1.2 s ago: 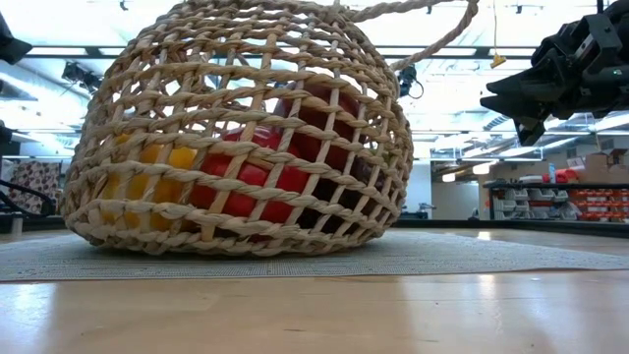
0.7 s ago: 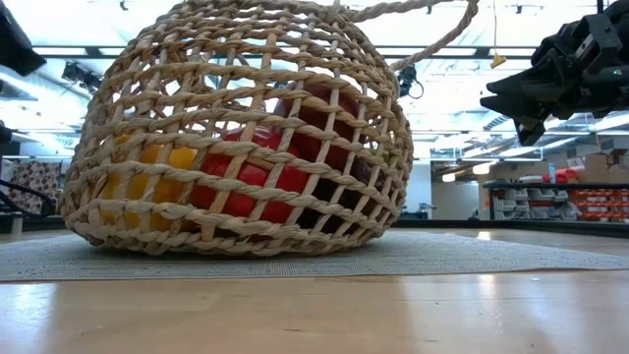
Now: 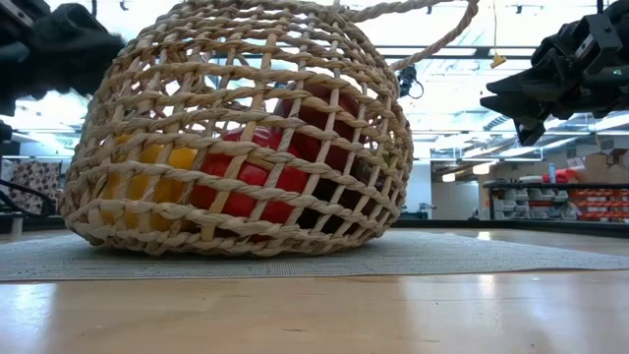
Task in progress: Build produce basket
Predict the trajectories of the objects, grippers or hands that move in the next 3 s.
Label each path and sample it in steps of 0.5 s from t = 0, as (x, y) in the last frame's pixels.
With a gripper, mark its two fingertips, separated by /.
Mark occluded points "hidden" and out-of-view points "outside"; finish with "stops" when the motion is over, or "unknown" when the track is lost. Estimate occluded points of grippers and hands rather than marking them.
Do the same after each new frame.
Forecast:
robot's left gripper: (136, 51)/(132, 46) (148, 66)/(145, 65) stops

